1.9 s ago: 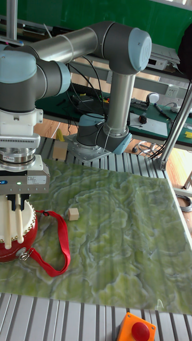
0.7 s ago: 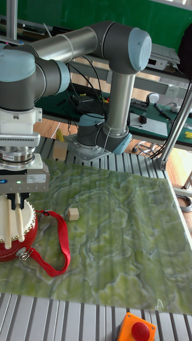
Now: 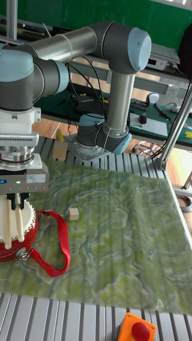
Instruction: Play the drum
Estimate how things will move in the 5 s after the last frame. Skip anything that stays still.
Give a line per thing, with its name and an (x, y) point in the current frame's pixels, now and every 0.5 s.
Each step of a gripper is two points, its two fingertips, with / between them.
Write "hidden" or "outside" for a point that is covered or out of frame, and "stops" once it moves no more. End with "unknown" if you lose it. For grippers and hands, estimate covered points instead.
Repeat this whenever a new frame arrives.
wooden drumstick: (19, 211) (18, 210) (17, 211) (17, 212) (15, 212) stops
gripper: (13, 209)/(22, 209) (13, 209)/(21, 208) (11, 208)/(21, 208) (10, 208)/(21, 208) (12, 208)/(23, 207) (15, 206)/(28, 206) (19, 202)/(37, 203) (27, 202)/(42, 204) (36, 205)/(43, 206) (39, 203)/(45, 204) (42, 200)/(48, 201)

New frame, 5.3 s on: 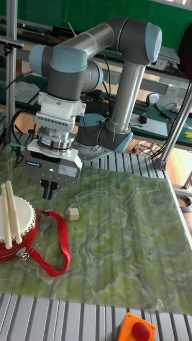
gripper: (44, 199)/(49, 200) (65, 199)/(69, 200) (81, 200)/(85, 200) (82, 200)/(86, 201) (83, 201)/(87, 201) (80, 201)/(85, 201) (82, 201)/(87, 201) (90, 201)/(94, 201) (97, 201)/(101, 202) (96, 199)/(100, 199) (90, 197)/(94, 197)

